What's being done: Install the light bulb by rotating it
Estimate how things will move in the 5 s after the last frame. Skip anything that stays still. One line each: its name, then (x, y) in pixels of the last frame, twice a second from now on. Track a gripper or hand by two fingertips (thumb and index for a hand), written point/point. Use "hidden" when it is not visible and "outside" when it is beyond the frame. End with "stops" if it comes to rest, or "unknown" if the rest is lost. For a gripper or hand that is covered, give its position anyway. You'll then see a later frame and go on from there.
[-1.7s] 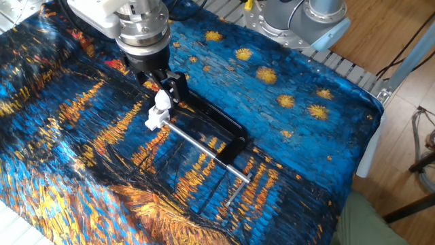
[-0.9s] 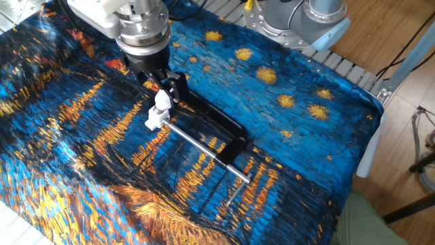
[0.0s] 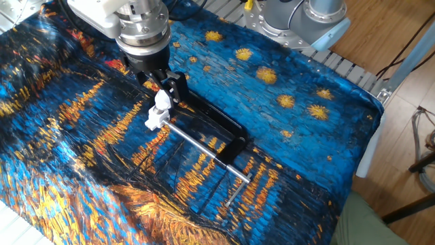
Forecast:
gripper: (174, 101)/(144, 82) (174, 101)/(144, 82) (174, 101)/(144, 82) (174, 101)/(144, 82) (174, 101)/(144, 82) (170, 100)/(148, 86) (153, 97)/(153, 97) (151, 98)/(150, 98) (151, 99)/(151, 99) (153, 102)/(153, 101) (156, 101)/(155, 101)

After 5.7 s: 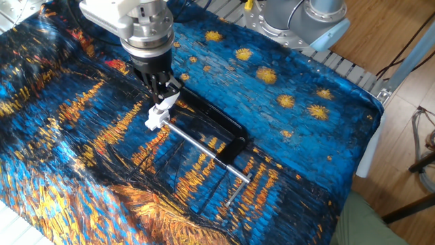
gripper: (160, 100)/(160, 100) (158, 101)/(158, 100) (159, 85)/(159, 84) (167, 74)/(163, 73) (174, 77)/(163, 73) (177, 78)/(162, 72) (175, 76)/(159, 70) (173, 76)/(156, 68) (170, 71)/(155, 63) (176, 70)/(160, 62) (182, 78)/(166, 69)

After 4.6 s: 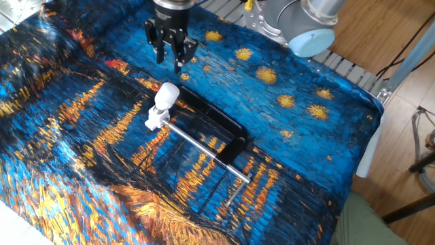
gripper: (177, 71)/(161, 62) (183, 79)/(166, 70) (183, 86)/(166, 76) (179, 92)/(161, 81) (177, 95)/(159, 85) (175, 96)/(157, 86) (174, 99)/(157, 89) (173, 100)/(158, 90) (170, 98)/(158, 90) (171, 97)/(159, 89) (175, 96)/(159, 86)

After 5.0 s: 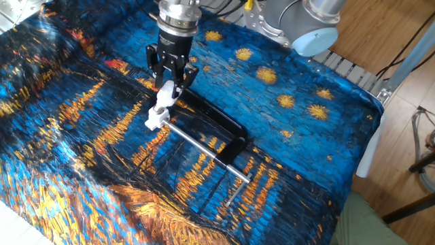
white light bulb: (167, 95) (184, 114) (186, 110) (186, 110) (186, 110) (186, 110) (194, 108) (196, 101) (197, 102) stops
hand on the left: outside outside outside outside (241, 159)/(225, 150) (194, 116)/(186, 100) (206, 108)/(187, 108) (203, 114)/(189, 110) (202, 115)/(188, 110) (202, 117)/(190, 112) (204, 122)/(184, 114)
gripper: (175, 96)/(159, 86) (175, 94)/(159, 85) (187, 95)/(170, 87) (208, 97)/(188, 91) (214, 92)/(191, 91) (209, 88)/(186, 90) (208, 90)/(186, 93) (206, 89)/(184, 93) (210, 92)/(187, 95) (208, 97)/(193, 99) (204, 98)/(196, 99)

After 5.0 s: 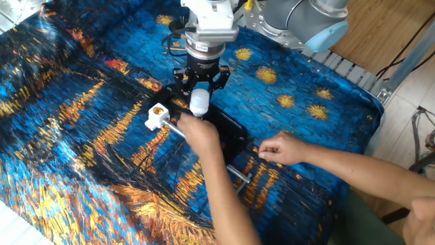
white light bulb: (199, 103) (191, 96) (177, 80) (169, 82) (169, 82) (169, 81) (162, 89) (159, 94) (157, 96) (157, 98) (158, 100)
hand on the left: (204, 122)/(184, 114) (224, 175)/(207, 171) (239, 241)/(224, 244) (239, 241)/(225, 244) outside outside outside outside outside outside outside
hand on the right: (260, 155)/(260, 150) (260, 156)/(261, 151) (260, 157)/(261, 152) (298, 183)/(302, 169) outside outside outside outside outside outside outside
gripper: (204, 98)/(196, 99) (195, 91)/(195, 91) (184, 75)/(183, 75) (171, 75)/(171, 75) (172, 77)/(171, 76) (174, 75)/(174, 75) (167, 83)/(167, 83) (163, 89)/(163, 89) (160, 91)/(160, 90) (160, 93)/(160, 92) (162, 96)/(161, 95)

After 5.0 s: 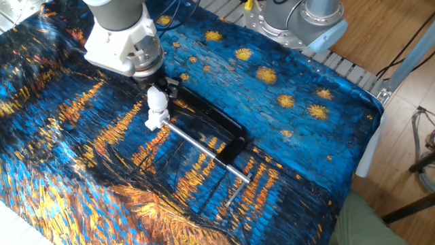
gripper: (162, 96)/(161, 96) (160, 97)/(159, 97) (167, 97)/(154, 94) (167, 96)/(151, 93) (169, 97)/(149, 95) (170, 97)/(148, 95) (171, 95)/(147, 94) (166, 98)/(140, 102) (162, 97)/(134, 106) (163, 92)/(137, 105) (165, 90)/(140, 104)

